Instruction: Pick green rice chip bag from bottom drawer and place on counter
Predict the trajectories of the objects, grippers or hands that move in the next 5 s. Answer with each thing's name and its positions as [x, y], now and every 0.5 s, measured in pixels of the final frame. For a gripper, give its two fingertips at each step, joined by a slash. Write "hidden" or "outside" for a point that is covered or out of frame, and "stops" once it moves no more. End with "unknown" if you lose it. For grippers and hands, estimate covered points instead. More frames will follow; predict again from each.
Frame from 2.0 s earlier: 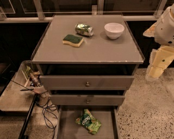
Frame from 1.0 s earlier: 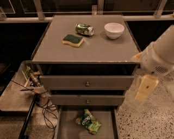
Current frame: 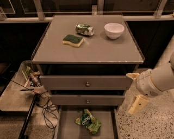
robot gripper: [126, 75]/[130, 114] [123, 77]/[127, 115] [117, 84]/[119, 119] [113, 91]/[114, 125] [109, 99]/[111, 132] [104, 105]/[108, 137] [103, 108]/[106, 138] [103, 110]/[105, 138] [103, 113]/[102, 138] [102, 115]/[100, 138] [101, 117]/[97, 138]

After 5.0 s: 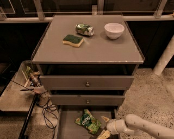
robot gripper: [101, 117]/[97, 138] [100, 115]/[96, 138] [100, 114]/[94, 138] [100, 109]/[92, 133] [100, 108]/[91, 132] [99, 109]/[91, 133] [99, 109]/[90, 133] [99, 110]/[89, 132] [99, 111]/[89, 132] [97, 113]/[89, 134] [95, 114]/[88, 136]

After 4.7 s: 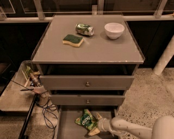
green rice chip bag: [88, 122] [88, 122] [88, 122] [88, 122] [88, 122] [87, 123] [87, 123] [87, 124] [91, 122] [97, 119] [103, 117]
robot gripper: [97, 113]/[89, 135] [95, 115]/[87, 136] [94, 116]/[87, 137] [93, 117]/[86, 135] [90, 121]/[86, 131] [89, 122]/[87, 129] [89, 122]/[87, 128] [89, 123]/[88, 127] [93, 122]/[92, 125] [99, 119]/[99, 122] [106, 117]/[105, 120]

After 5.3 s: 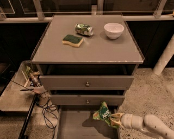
green rice chip bag: [107, 115] [111, 109] [114, 104] [117, 100] [119, 95] [121, 91] [121, 80] [120, 66] [116, 59] [111, 50] [107, 46]
robot gripper: [110, 115]/[110, 118] [115, 109]/[114, 112] [119, 104]/[118, 107] [122, 100]/[122, 103] [125, 96]/[124, 99] [127, 92]/[127, 95] [128, 80]/[128, 84] [127, 65]/[128, 70] [122, 57]/[122, 62] [117, 48]/[117, 53] [113, 43]/[113, 48]

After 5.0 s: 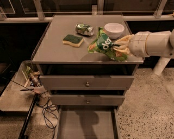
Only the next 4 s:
green rice chip bag: [107, 46] [105, 45] [101, 39] [101, 39] [101, 39] [100, 39] stops
robot gripper: [113, 43]/[113, 48] [110, 43]/[110, 47] [106, 36]/[105, 40] [106, 35]/[105, 39] [105, 34]/[104, 38] [104, 37]/[103, 40] [105, 37]/[104, 40] [105, 36]/[103, 42] [106, 33]/[102, 46]

